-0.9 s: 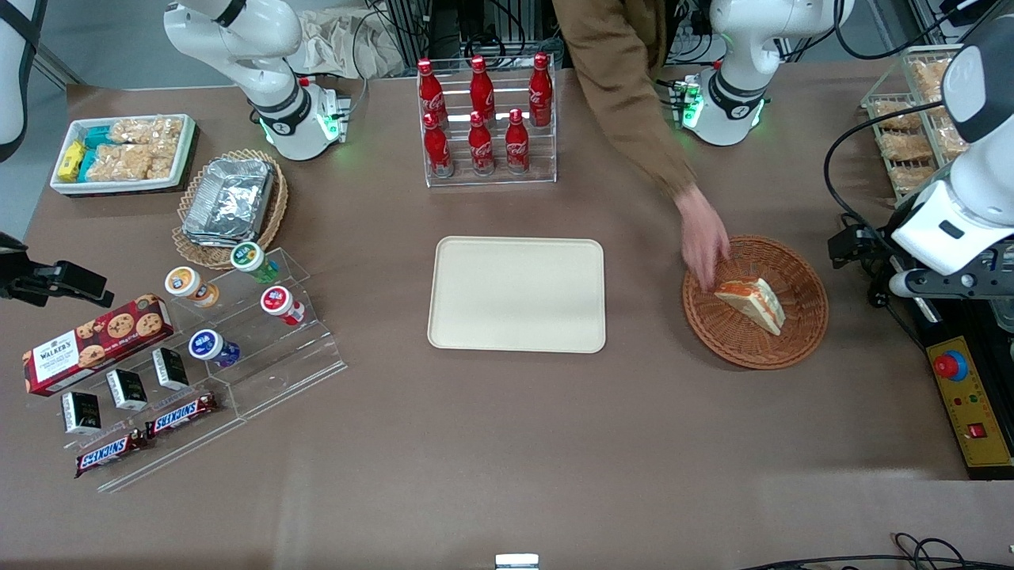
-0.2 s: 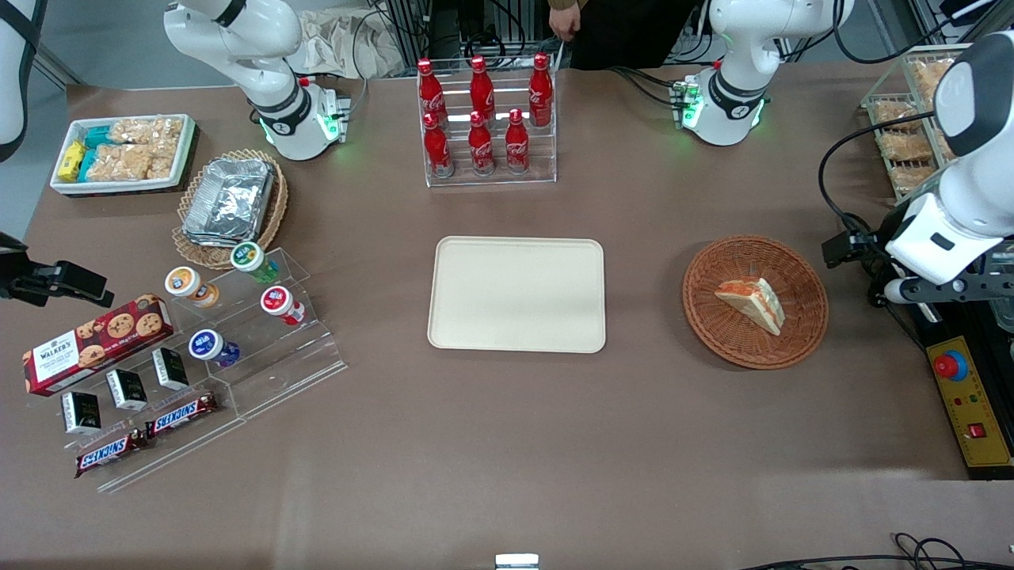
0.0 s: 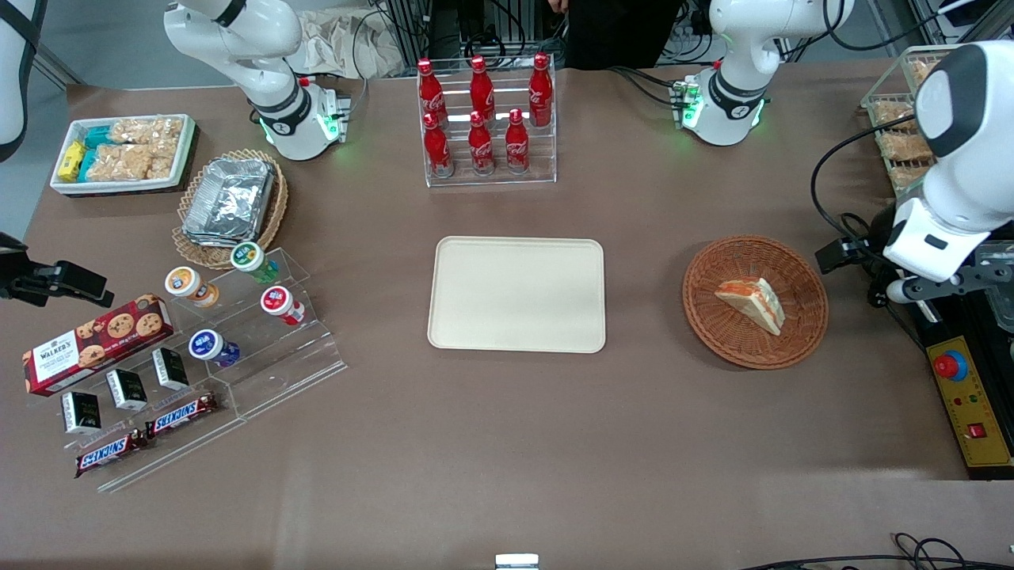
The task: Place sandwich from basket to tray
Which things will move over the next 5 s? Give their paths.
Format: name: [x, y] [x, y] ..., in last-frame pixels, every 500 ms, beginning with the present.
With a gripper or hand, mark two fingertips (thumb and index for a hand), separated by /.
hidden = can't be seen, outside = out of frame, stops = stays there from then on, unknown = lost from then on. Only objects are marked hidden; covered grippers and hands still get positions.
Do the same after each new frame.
triangular sandwich: [753, 302] [753, 302] [753, 302] [753, 302] [751, 302] [759, 294] [774, 280] [703, 281] hidden hidden hidden
human hand: [566, 6]/[559, 13] [517, 8]/[509, 16] outside outside [517, 13]/[510, 22] outside outside outside outside outside outside
gripper: [822, 269]/[877, 257] [788, 285]/[823, 257] [767, 308]/[791, 276] [757, 318]/[775, 283] [748, 308]/[760, 283] [756, 290]/[760, 281] [779, 269]/[786, 262] [709, 262]/[718, 259] [606, 261]/[614, 260] [587, 289]/[594, 289] [577, 296]/[605, 294]

